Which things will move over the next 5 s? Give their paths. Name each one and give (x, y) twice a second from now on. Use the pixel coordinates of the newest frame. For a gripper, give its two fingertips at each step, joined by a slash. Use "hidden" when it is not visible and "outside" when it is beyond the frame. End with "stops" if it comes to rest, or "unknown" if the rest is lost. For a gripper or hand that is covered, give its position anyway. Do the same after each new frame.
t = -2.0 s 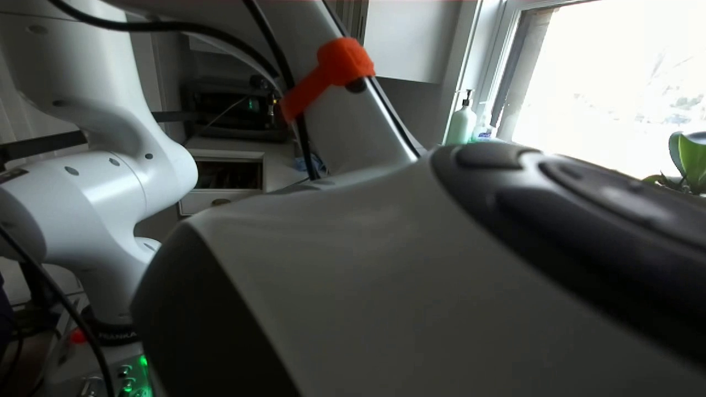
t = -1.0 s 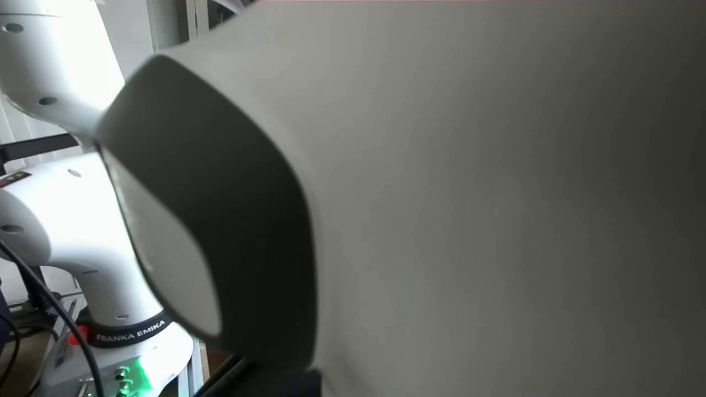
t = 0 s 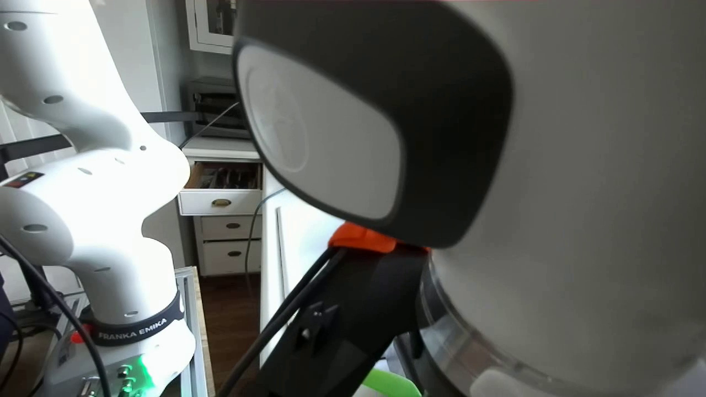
green plastic dish: (389, 386) (404, 391) hidden hidden hidden (404, 368) hidden hidden hidden hidden hidden
gripper: outside outside outside outside outside outside outside outside outside outside/(519, 375) outside/(516, 353)

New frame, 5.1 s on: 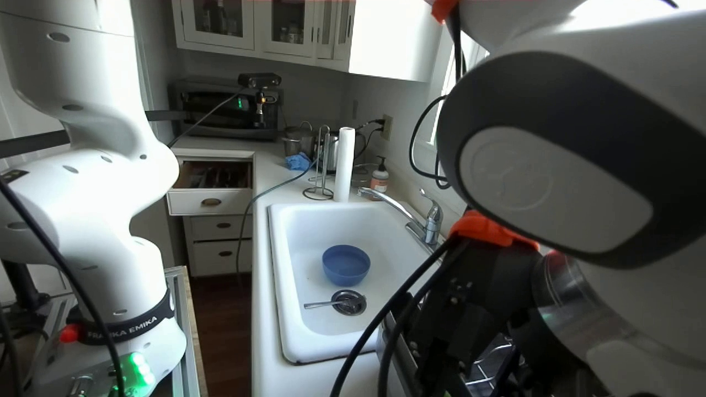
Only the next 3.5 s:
gripper: outside/(518, 348) outside/(506, 320) (499, 362)/(504, 285) (510, 307)/(514, 242) (509, 257)/(518, 201) (448, 231)/(472, 182) (434, 211)/(470, 160) (423, 211)/(463, 160)

